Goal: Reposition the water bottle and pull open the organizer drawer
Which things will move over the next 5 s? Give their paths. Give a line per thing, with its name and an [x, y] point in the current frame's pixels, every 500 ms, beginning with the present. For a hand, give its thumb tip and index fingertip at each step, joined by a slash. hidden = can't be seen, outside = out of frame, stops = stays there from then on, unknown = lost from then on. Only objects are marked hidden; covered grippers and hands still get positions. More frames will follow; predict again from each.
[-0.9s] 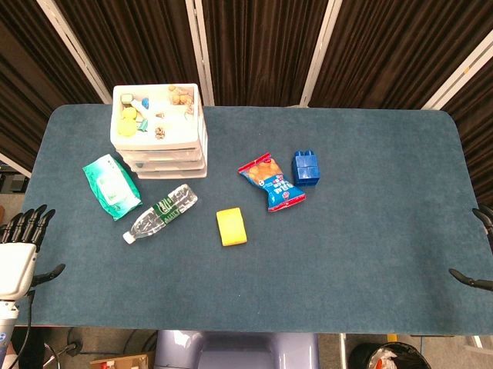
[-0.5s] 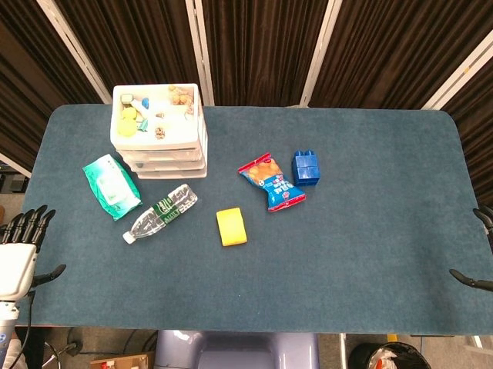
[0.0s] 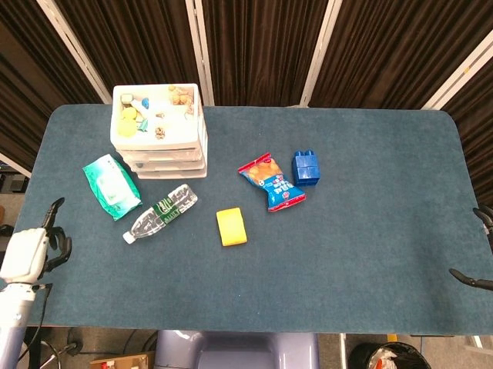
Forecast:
clear water bottle with green label: [161, 213] [161, 213] [161, 213] [161, 213] [163, 214] [165, 216] [167, 219] [171, 224] [173, 229] stops
left robot hand: [67, 256]/[63, 198] [110, 218]/[107, 181] [148, 201]/[144, 173] [164, 196]/[159, 171] [173, 189]/[169, 167] [178, 186]/[176, 166] [181, 186]/[181, 167] [182, 193]/[185, 175] [180, 201]/[187, 182] [170, 198]/[178, 177] [157, 192]/[163, 170]

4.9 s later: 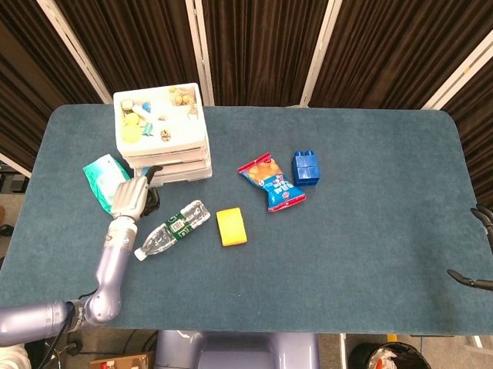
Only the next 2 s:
white plastic drawer organizer: [163, 135] [164, 137] [164, 141] [165, 145] [166, 148]
left robot hand: [156, 191]/[163, 168] [158, 197]/[164, 178] [159, 204]/[166, 190] [159, 214]/[165, 191] [159, 221]/[164, 192]

